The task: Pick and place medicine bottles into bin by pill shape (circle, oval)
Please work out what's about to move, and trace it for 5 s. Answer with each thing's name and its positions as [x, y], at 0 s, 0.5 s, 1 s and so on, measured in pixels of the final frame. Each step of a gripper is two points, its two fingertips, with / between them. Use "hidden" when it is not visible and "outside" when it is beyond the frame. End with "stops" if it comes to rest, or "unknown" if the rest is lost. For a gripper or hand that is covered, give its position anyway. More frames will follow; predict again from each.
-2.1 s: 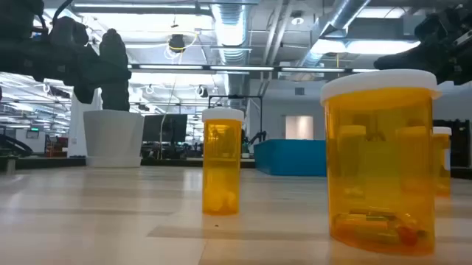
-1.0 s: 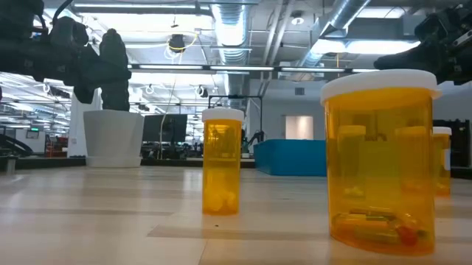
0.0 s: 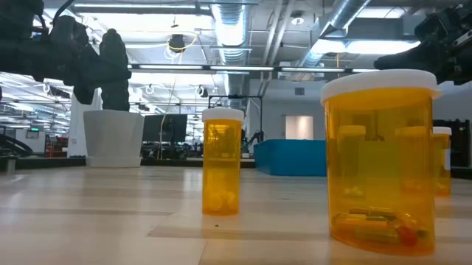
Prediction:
robot's left gripper: [131, 77]/[131, 77] [132, 76]/[132, 76] [131, 80]/[131, 80] [128, 34]/[126, 21] outside outside outside outside stops
robot's right gripper: [378, 64]/[375, 67] [378, 64]/[375, 67] [377, 61]/[375, 65] outside outside/[391, 2] [467, 13]/[463, 39] outside outside outside outside outside

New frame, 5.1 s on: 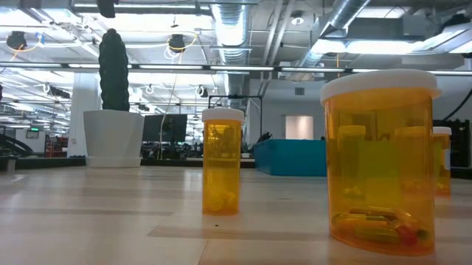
small amber pill bottle: hidden hidden hidden hidden hidden hidden hidden hidden [444, 50] [398, 71] [361, 99]
robot's right gripper: outside outside outside outside outside outside outside outside outside [378, 55]/[388, 60] [343, 90]/[356, 90]

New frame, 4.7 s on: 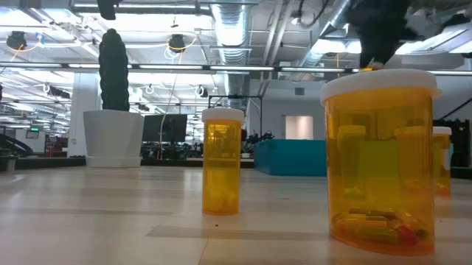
small amber pill bottle: [368, 85] [357, 107] [346, 130] [340, 140] hidden hidden hidden hidden hidden hidden hidden
robot's right gripper: [359, 71]/[371, 73] [338, 103]/[350, 102] [332, 132]/[344, 130] [329, 141]/[341, 138] [335, 149]/[347, 146] [330, 153]/[342, 151] [327, 151]/[340, 149] [327, 142]/[343, 140] [322, 77]/[333, 85] [320, 23]/[320, 43] [345, 3]/[332, 36]

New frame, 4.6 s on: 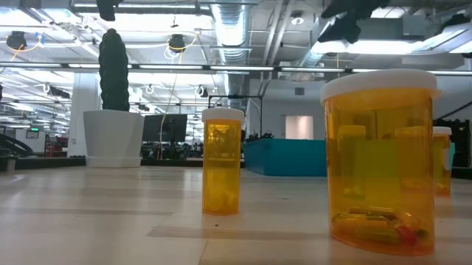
labeled amber pill bottle: [424, 162] [424, 162] [424, 162] [424, 162] [424, 162] [424, 162] [423, 162] [416, 150] [404, 131] [392, 112] [377, 118]
robot's left gripper: outside outside outside outside outside stops
robot's right gripper: [320, 15]/[318, 38] [357, 1]/[343, 37] [408, 12]/[388, 48] [471, 55]/[445, 85] [435, 99]/[408, 114] [430, 106]/[395, 122] [438, 142]/[401, 146] [437, 142]/[409, 146] [434, 134]/[411, 139] [388, 89]/[385, 97] [363, 105]/[372, 105]

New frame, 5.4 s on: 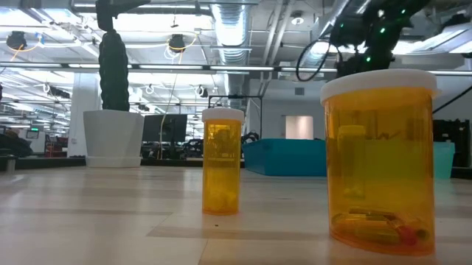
labeled amber pill bottle: [365, 122] [357, 135] hidden hidden hidden hidden hidden hidden hidden hidden hidden
robot's right gripper: [351, 118]/[362, 116] [343, 136]/[355, 133] [342, 150]/[354, 146] [343, 151]/[357, 147] [342, 150]/[356, 147] [339, 135]/[355, 133] [321, 95]/[331, 100] [326, 43]/[321, 66] [392, 9]/[370, 50] outside/[446, 62] outside/[468, 60]

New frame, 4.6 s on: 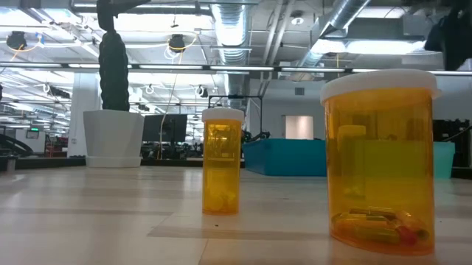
amber pill bottle: hidden hidden hidden hidden hidden hidden hidden hidden hidden [423, 62] [374, 100]
robot's right gripper: outside/[457, 66] outside outside outside outside outside outside outside outside [419, 49]/[417, 61] [357, 86]/[367, 88]

